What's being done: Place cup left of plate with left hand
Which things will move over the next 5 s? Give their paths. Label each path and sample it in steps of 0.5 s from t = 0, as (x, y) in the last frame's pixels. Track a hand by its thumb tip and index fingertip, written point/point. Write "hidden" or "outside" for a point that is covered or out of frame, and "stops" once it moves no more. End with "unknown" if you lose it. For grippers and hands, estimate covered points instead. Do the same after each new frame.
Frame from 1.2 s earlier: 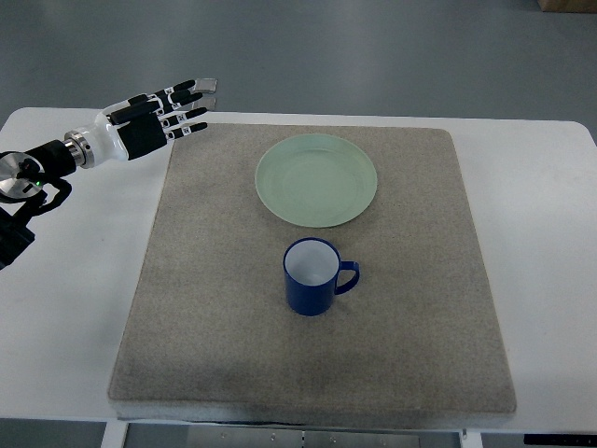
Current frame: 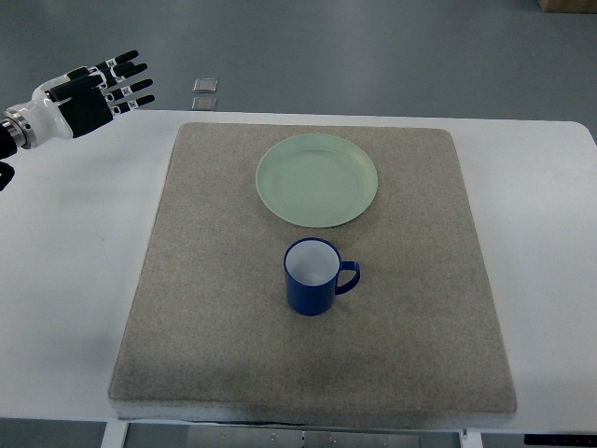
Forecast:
black and white robot hand: (101, 79)/(137, 53) (155, 128)/(182, 90) (210, 176)/(226, 126) (233, 215)/(251, 150) (265, 265)/(287, 197) (288, 289)/(313, 218) (304, 298)/(332, 226) (311, 299)/(339, 230) (319, 297)/(347, 237) (319, 294)/(347, 240) (319, 290)/(345, 243)

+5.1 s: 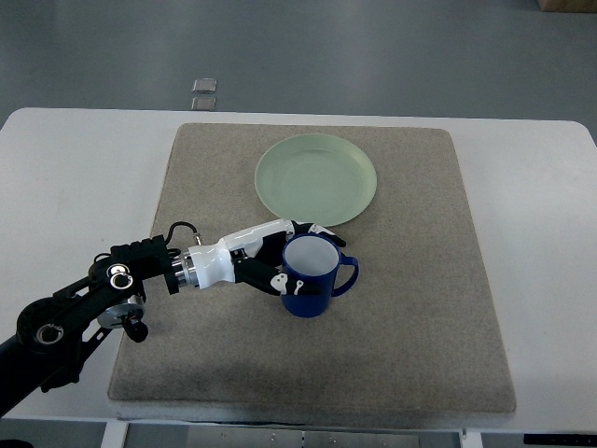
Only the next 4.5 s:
blue mug with white interior: (315, 274) (255, 170) (199, 147) (185, 160) (186, 171) (186, 177) stops
black and white robot hand: (319, 289)/(345, 244) (265, 180)/(283, 132) (216, 150)/(217, 106) (203, 158)/(199, 119) (205, 171)/(199, 131) (191, 165)/(178, 116) (167, 145)/(145, 87) (124, 87)/(106, 41) (105, 59)/(105, 38) (105, 57)/(117, 44)

